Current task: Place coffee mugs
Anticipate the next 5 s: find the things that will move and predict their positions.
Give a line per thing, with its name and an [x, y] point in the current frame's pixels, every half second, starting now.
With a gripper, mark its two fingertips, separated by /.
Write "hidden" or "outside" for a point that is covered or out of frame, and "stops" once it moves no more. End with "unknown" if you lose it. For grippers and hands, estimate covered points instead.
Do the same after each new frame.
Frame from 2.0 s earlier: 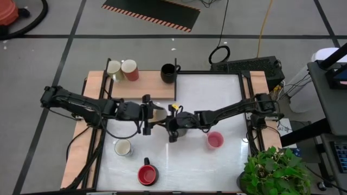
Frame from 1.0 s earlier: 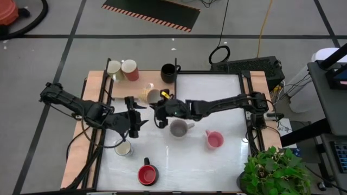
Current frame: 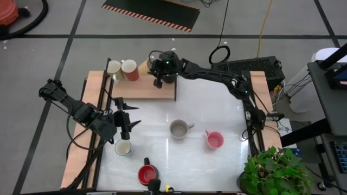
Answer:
yellow patterned mug: [147, 67] [149, 70] [151, 73] [153, 76] [153, 77] [153, 77] [153, 78] [152, 79] [151, 78] [150, 77] [151, 75]
robot's right gripper: [148, 71]/[148, 71] [151, 76]/[151, 75] [151, 77]/[152, 76] [151, 77]/[152, 75] [151, 76]/[152, 72] [148, 80]/[149, 76] [144, 89]/[144, 85] [148, 96]/[148, 93] [149, 87]/[149, 87] [150, 83]/[150, 83] [150, 79]/[150, 79]

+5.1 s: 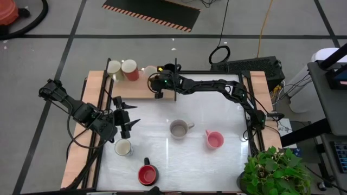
robot's left gripper: [138, 107]/[141, 119] [138, 107]/[141, 119] [138, 107]/[141, 119] [138, 107]/[141, 119] [137, 107]/[140, 119] [136, 115]/[139, 126] [135, 125]/[138, 135] [132, 145]/[135, 155] [116, 135]/[124, 141] [121, 141]/[128, 147] [120, 141]/[127, 149]
robot's right gripper: [150, 79]/[150, 79] [151, 75]/[151, 75] [152, 74]/[152, 73] [148, 77]/[148, 77] [155, 97]/[155, 97] [171, 108]/[170, 108] [189, 107]/[189, 107] [191, 109]/[191, 109] [191, 109]/[191, 109] [191, 105]/[191, 105] [191, 105]/[191, 105]

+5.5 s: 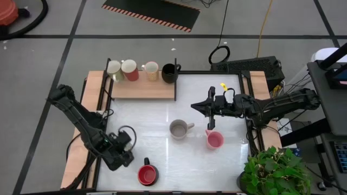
white mug with blue pattern: [124, 148] [124, 148] [124, 148] [124, 148] [124, 148] [124, 146] [128, 135] [130, 116] [125, 98] [121, 92] [118, 91]
robot's left gripper: [127, 147]/[133, 155] [126, 150]/[133, 158] [124, 150]/[131, 158] [125, 150]/[131, 158] [130, 154]/[134, 160] [133, 154]/[133, 155] [133, 147]/[133, 148] [134, 126]/[135, 127] [133, 107]/[133, 108] [129, 99]/[130, 100] [124, 99]/[124, 100]
robot's right gripper: [191, 105]/[191, 105] [191, 107]/[191, 106] [191, 107]/[191, 106] [191, 106]/[191, 106] [191, 107]/[191, 106] [191, 106]/[191, 106] [189, 107]/[189, 107] [189, 107]/[189, 107] [189, 108]/[189, 108] [189, 111]/[189, 111] [190, 113]/[190, 113]

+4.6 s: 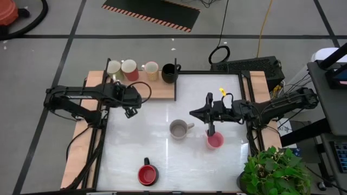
white mug with blue pattern: [120, 91] [117, 91] [116, 91] [115, 90] [115, 89] stops
robot's left gripper: [128, 98]/[129, 99] [122, 100]/[122, 101] [119, 100]/[120, 101] [119, 99]/[120, 100] [123, 99]/[123, 99] [123, 97]/[124, 97] [126, 94]/[127, 95] [121, 90]/[121, 91] [121, 91]/[122, 92] [121, 91]/[122, 93] [117, 85]/[122, 92]

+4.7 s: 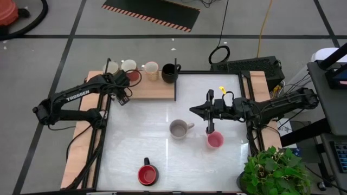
robot's left gripper: [120, 88]/[122, 93] [118, 85]/[124, 93] [130, 86]/[136, 95] [137, 98]/[142, 107] [139, 106]/[145, 115] [140, 109]/[145, 118] [139, 108]/[145, 118] [140, 108]/[145, 118] [141, 108]/[146, 118] [142, 109]/[147, 118] [145, 109]/[149, 120]
robot's right gripper: [190, 108]/[190, 108] [190, 108]/[190, 108] [190, 108]/[190, 108] [186, 115]/[186, 115] [175, 134]/[175, 134] [177, 139]/[176, 134] [178, 140]/[177, 134] [180, 135]/[180, 131] [181, 136]/[180, 134] [182, 135]/[181, 134] [180, 137]/[180, 137]

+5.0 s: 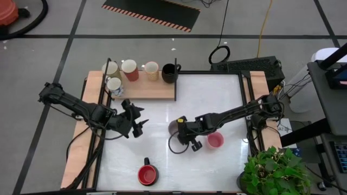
gray mug: [178, 128] [175, 131] [174, 134] [175, 135] [175, 135] [174, 134] [171, 125] [162, 109] [151, 96] [142, 90] [136, 87]
robot's left gripper: [145, 109]/[149, 120] [159, 126]/[158, 138] [166, 140]/[163, 149] [171, 141]/[169, 146] [172, 138]/[170, 143] [171, 142]/[171, 142] [170, 135]/[170, 136] [165, 119]/[165, 120] [151, 105]/[151, 106] [145, 98]/[145, 99] [139, 93]/[139, 94]
robot's right gripper: [180, 137]/[180, 137] [177, 140]/[177, 140] [178, 142]/[177, 142] [178, 144]/[178, 144] [179, 143]/[179, 143] [175, 142]/[175, 141] [175, 133]/[174, 128] [193, 127]/[193, 121] [196, 132]/[196, 126] [196, 132]/[196, 126] [198, 134]/[198, 128]

